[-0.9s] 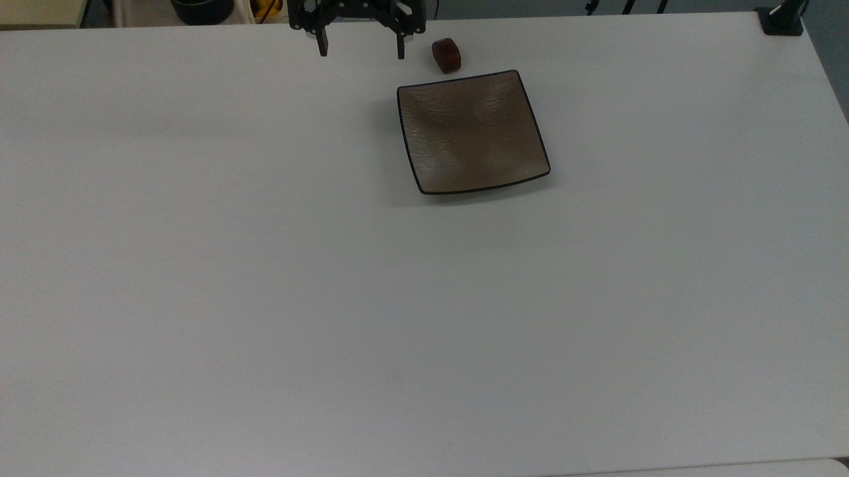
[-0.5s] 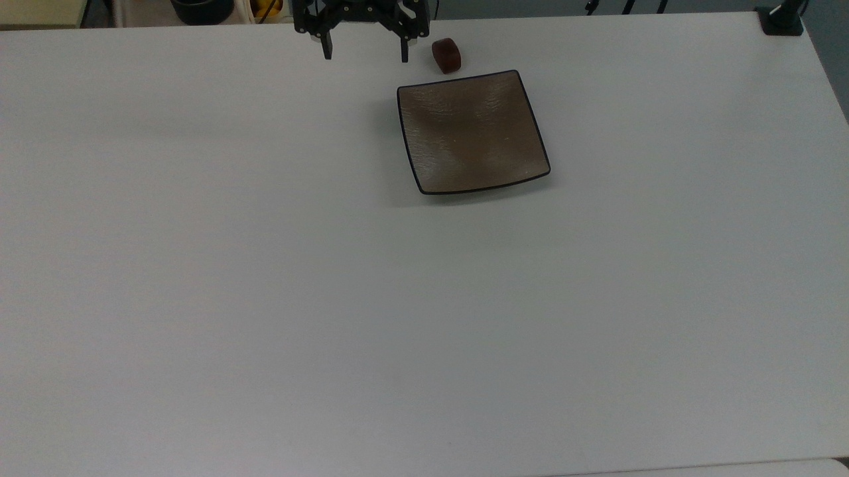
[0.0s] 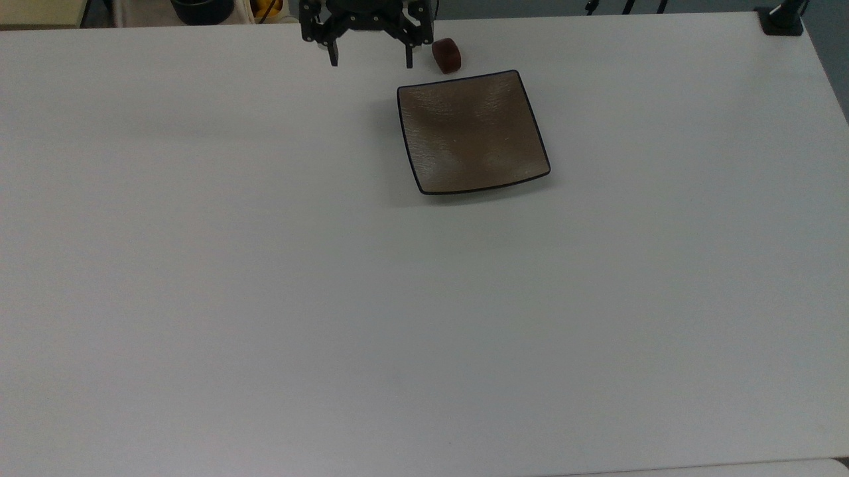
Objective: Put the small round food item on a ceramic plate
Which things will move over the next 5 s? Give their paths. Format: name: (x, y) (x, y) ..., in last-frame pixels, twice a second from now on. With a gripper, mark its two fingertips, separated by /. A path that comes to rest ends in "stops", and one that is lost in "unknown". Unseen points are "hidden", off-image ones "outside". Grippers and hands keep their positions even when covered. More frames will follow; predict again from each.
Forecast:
small reddish-brown food item: (446, 56) (446, 56) (446, 56) (446, 56) (446, 56) (446, 56) (455, 54) (464, 49) (475, 46) (480, 71) (477, 122)
gripper: (338, 59)/(406, 62) (369, 74)/(428, 71) (399, 43)/(454, 34) (422, 25)/(472, 14) (428, 38)/(475, 26) (430, 53)/(473, 41) (444, 60)/(467, 54) (460, 54)/(469, 51) (471, 47)/(486, 42) (468, 74)/(487, 70) (464, 110)/(500, 106)

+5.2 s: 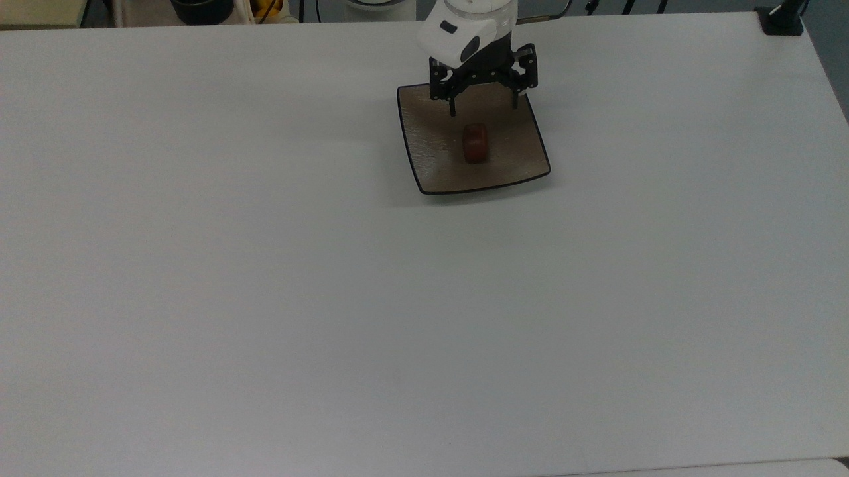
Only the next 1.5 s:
gripper: (457, 110)/(510, 105) (439, 102)/(498, 98) (371, 59)/(436, 63) (306, 34)/(375, 45)

